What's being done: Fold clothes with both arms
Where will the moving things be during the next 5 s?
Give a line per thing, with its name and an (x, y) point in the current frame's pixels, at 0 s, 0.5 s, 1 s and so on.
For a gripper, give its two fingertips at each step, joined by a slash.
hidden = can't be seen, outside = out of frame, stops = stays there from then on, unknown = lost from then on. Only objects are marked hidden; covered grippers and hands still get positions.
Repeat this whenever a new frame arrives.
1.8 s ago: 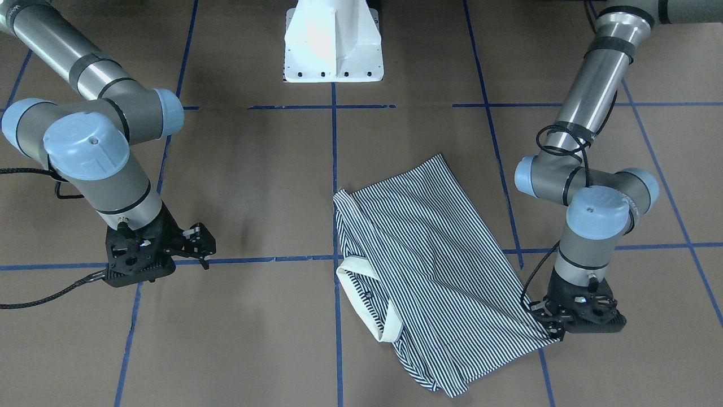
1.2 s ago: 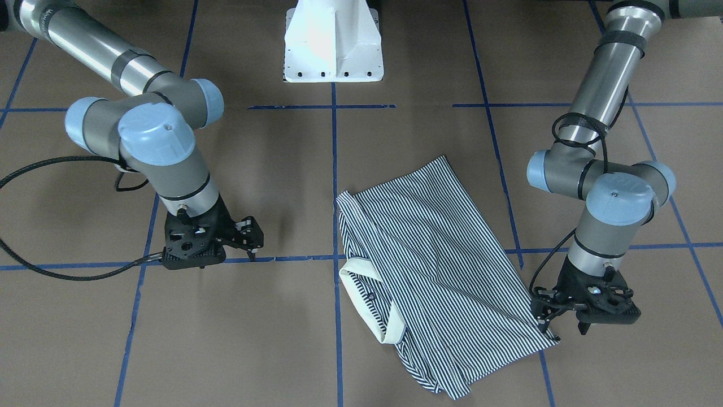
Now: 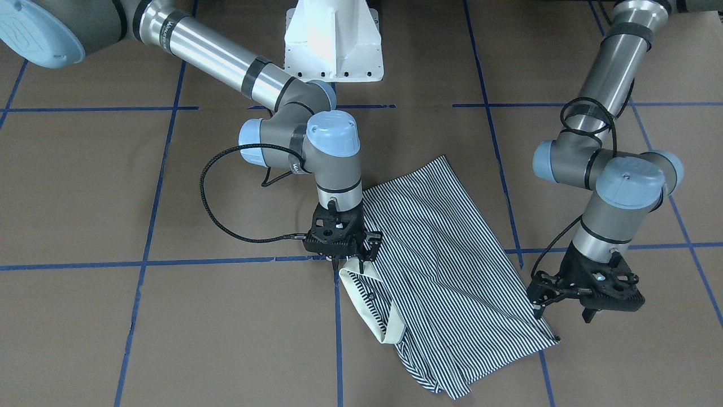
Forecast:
striped shirt with white collar: (438, 278) (438, 278) (421, 271) (394, 258) (367, 246) (356, 241) stops
robot's right gripper: (364, 271)/(338, 268) (352, 272)/(340, 271) (345, 272)/(344, 272) (314, 251)/(313, 251) (284, 208)/(283, 208) (276, 198)/(275, 198) (275, 199)/(273, 199) (270, 202)/(268, 202) (278, 196)/(259, 197) (294, 167)/(252, 171) (315, 146)/(275, 151)

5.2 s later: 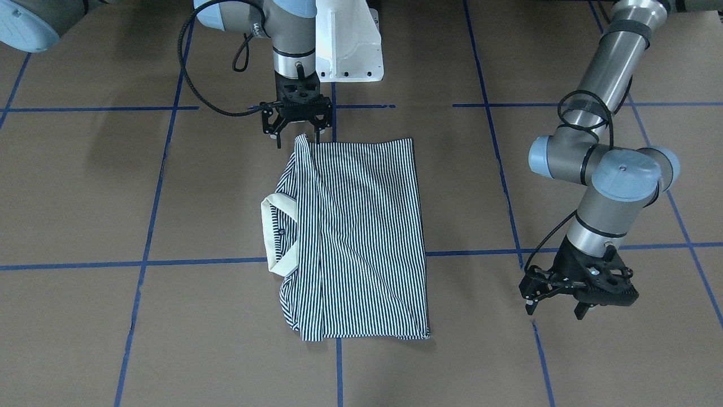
robot's right gripper: (317, 142)/(280, 147) (316, 145)/(292, 148) (306, 148)/(292, 151) (298, 150)/(297, 150) (291, 150)/(290, 150) (270, 146)/(270, 146) (278, 144)/(258, 147) (297, 143)/(260, 148) (295, 162)/(281, 165) (292, 163)/(285, 165) (285, 164)/(285, 164)

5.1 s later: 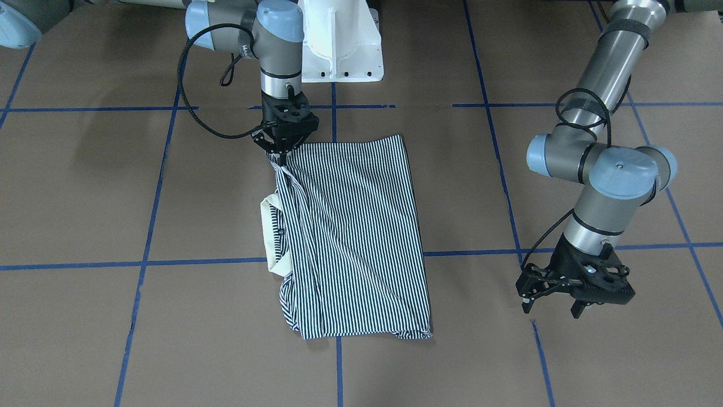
robot's right gripper: (283, 164)/(283, 164) (271, 164)/(270, 165) (282, 162)/(258, 167) (306, 180)/(267, 188) (310, 206)/(283, 211) (301, 212)/(291, 214) (302, 212)/(292, 214) (299, 213)/(298, 213) (298, 211)/(298, 211) (275, 205)/(274, 205) (273, 208)/(261, 210)

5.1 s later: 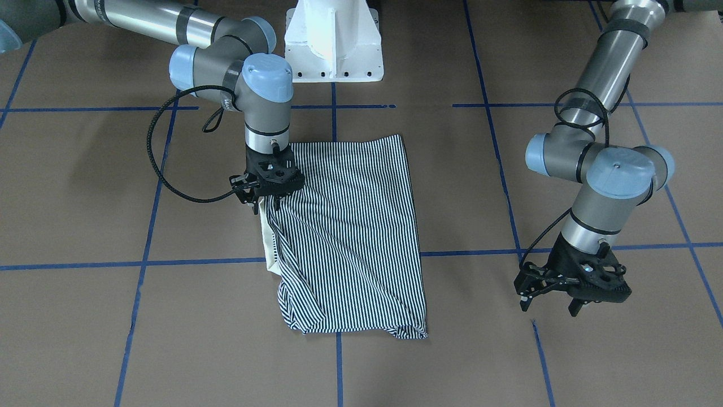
robot's right gripper: (275, 209)/(258, 212) (299, 235)/(258, 242) (295, 249)/(254, 256) (291, 250)/(250, 259) (251, 274)/(208, 283) (216, 293)/(168, 304) (276, 293)/(228, 301) (323, 299)/(277, 300) (329, 303)/(285, 300) (319, 309)/(275, 305) (303, 321)/(259, 319)

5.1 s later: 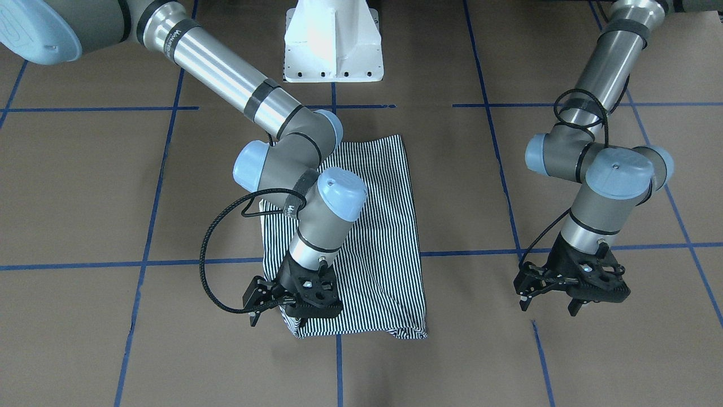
robot's left gripper: (569, 313)/(524, 308) (569, 313)/(523, 308) (561, 309)/(516, 303) (524, 271)/(483, 266) (466, 200)/(429, 195) (414, 153)/(384, 152) (400, 147)/(382, 148) stops
robot's right gripper: (300, 324)/(255, 323) (257, 343)/(210, 346) (279, 325)/(230, 333) (282, 258)/(237, 266) (292, 185)/(252, 192) (298, 159)/(260, 166) stops

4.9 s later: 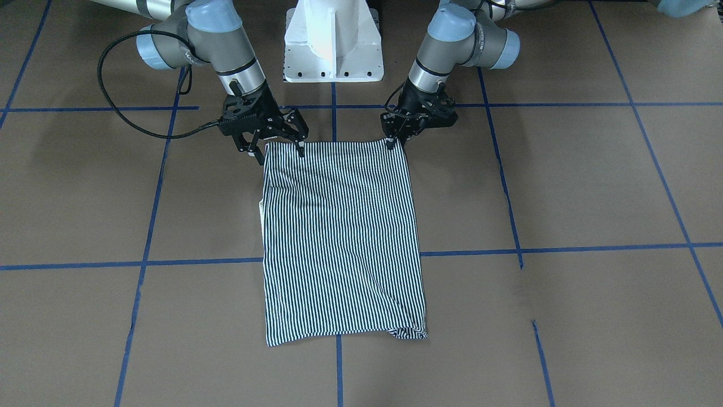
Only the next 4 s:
robot's right gripper: (302, 156)/(265, 164) (304, 155)/(269, 160) (305, 157)/(283, 153) (301, 157)/(280, 149) (309, 159)/(288, 149) (306, 163)/(285, 153) (305, 164)/(288, 155) (300, 160)/(296, 158) (300, 158)/(298, 157)

